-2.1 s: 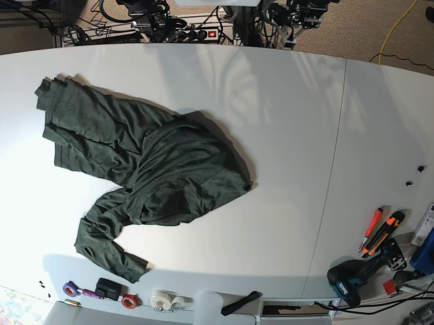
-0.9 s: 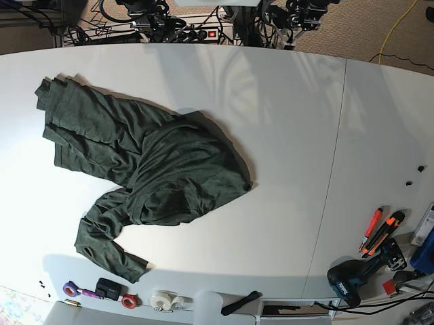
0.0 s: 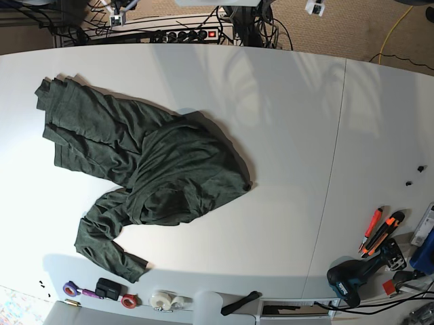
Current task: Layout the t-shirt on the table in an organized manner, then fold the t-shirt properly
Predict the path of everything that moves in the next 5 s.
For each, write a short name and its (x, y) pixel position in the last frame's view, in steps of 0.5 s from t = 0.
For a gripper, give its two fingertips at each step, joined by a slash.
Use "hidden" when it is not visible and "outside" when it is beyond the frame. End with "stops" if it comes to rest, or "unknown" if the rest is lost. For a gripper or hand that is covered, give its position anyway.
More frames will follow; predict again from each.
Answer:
robot's left gripper: outside (319, 1)/(318, 1) (329, 77)/(328, 77) (319, 108)/(317, 107) (301, 99)/(295, 94) (303, 99)/(297, 94) (303, 100)/(297, 95) stops
robot's right gripper: (135, 0)/(135, 0) (92, 22)/(91, 22) (45, 101)/(44, 101) (81, 149)/(81, 149) (207, 162)/(183, 170) (218, 170)/(196, 172) (201, 203)/(198, 204) (218, 180)/(200, 186) (229, 171)/(212, 176) (234, 169)/(231, 170) (239, 162)/(223, 169)

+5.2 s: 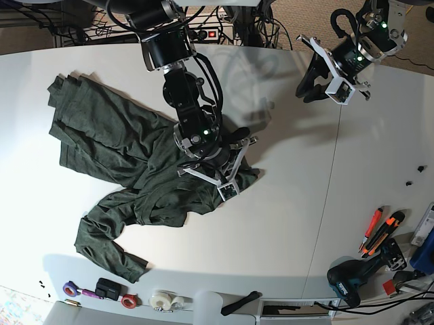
dark green long-sleeve t-shirt: (143, 171) (139, 172) (129, 172) (120, 171) (119, 171) (117, 173) (119, 173) (136, 172) (182, 193) (185, 205) (174, 206)
robot's left gripper: (306, 102)/(299, 97) (306, 102)/(299, 97) (302, 99)/(296, 94) (256, 123)/(247, 114) (171, 120)/(159, 105) (151, 130)/(139, 118) (150, 135)/(143, 129) (181, 155)/(180, 154) (244, 222)/(243, 222) (274, 279)/(273, 278) (246, 193)/(246, 192)
robot's right gripper: (232, 164)/(230, 165) (224, 197)/(222, 198) (167, 220)/(165, 220) (109, 198)/(106, 198) (94, 223)/(91, 223) (104, 238)/(102, 238) (112, 239)/(109, 239) (90, 237)/(87, 238) (85, 259)/(83, 259) (95, 232)/(92, 232) (106, 184)/(104, 184)

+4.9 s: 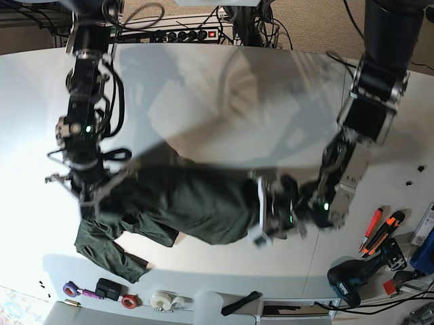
dark green long-sleeve t-shirt: (176, 212) (163, 184) (154, 167) (153, 167) (153, 167) (153, 167) (151, 166) (147, 163) (144, 161) stops
robot's left gripper: (250, 211)/(249, 211) (251, 153)/(250, 152) (258, 161)/(246, 149) (235, 204)/(220, 193) (233, 194)/(218, 182) (234, 186)/(219, 174) (235, 185)/(221, 173) (239, 180)/(224, 169) stops
robot's right gripper: (102, 199)/(99, 199) (64, 144)/(61, 144) (58, 135)/(42, 131) (88, 91)/(72, 92) (107, 107)/(92, 110) (115, 139)/(99, 140) (112, 131)/(110, 131) (94, 136)/(92, 136) (105, 108)/(91, 110) (102, 136)/(88, 136) (93, 126)/(91, 126)

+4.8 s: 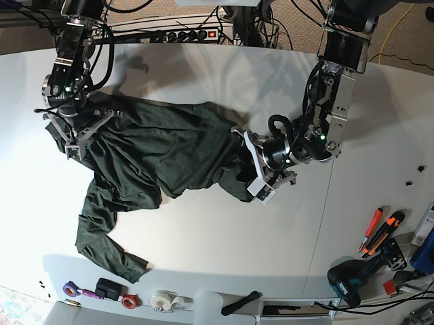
dark green long-sleeve t-shirt: (144, 161) (140, 156) (137, 152) (136, 150) (136, 150) (136, 150) (137, 154) (139, 153) (145, 150) (152, 146) (153, 146)
robot's left gripper: (239, 180)/(224, 169) (240, 177)/(225, 166) (242, 180)/(223, 165) (200, 183)/(183, 168) (169, 186)/(153, 169) (178, 180)/(162, 166) (167, 175)/(165, 173) (183, 168)/(182, 167) (219, 136)/(218, 135) (254, 111)/(238, 95) (249, 175)/(230, 162)
robot's right gripper: (97, 127)/(94, 127) (95, 94)/(92, 95) (102, 85)/(84, 88) (95, 135)/(77, 137) (107, 135)/(91, 136) (131, 161)/(115, 162) (138, 169)/(123, 170) stops

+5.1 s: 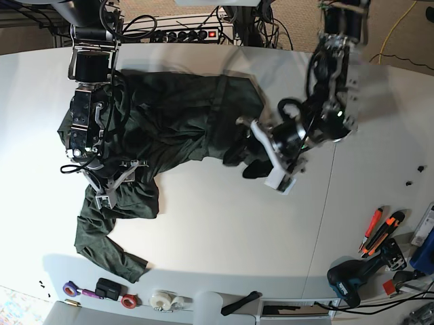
dark green long-sleeve t-shirt: (153, 146) (153, 146) (154, 146) (159, 147) (165, 146) (171, 145) stops
robot's left gripper: (243, 177)/(225, 165) (212, 160)/(196, 146) (217, 164)/(216, 164) (289, 152)/(288, 152) (347, 123)/(347, 123) (353, 124)/(336, 117) (354, 124)/(336, 117) (296, 112)/(279, 101) (300, 113)/(284, 104) (314, 115)/(298, 108) (313, 141)/(301, 138)
robot's right gripper: (137, 169)/(122, 170) (137, 168)/(123, 169) (137, 168)/(122, 169) (137, 168)/(122, 169) (137, 168)/(122, 169) (137, 169)/(122, 170) (127, 187)/(109, 190) (110, 135)/(92, 139) (90, 111)/(75, 111) (82, 109)/(67, 108) (78, 118)/(63, 115)

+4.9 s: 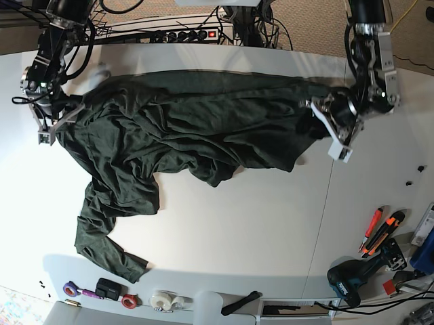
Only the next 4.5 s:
dark green long-sleeve t-shirt: (173, 144) (174, 152) (178, 165) stops
robot's left gripper: (314, 136)/(301, 133) (311, 167)/(299, 165) (306, 201)/(293, 198) (326, 197)/(314, 195) (301, 211)/(287, 206) (245, 196)/(229, 186) (230, 201)/(214, 190) (230, 188)/(216, 176) (217, 181)/(217, 180) (188, 194)/(187, 193)
robot's right gripper: (78, 113)/(63, 111) (82, 140)/(69, 136) (89, 147)/(76, 141) (94, 150)/(82, 145) (99, 160)/(86, 157) (110, 130)/(96, 128) (108, 117)/(94, 116) stops

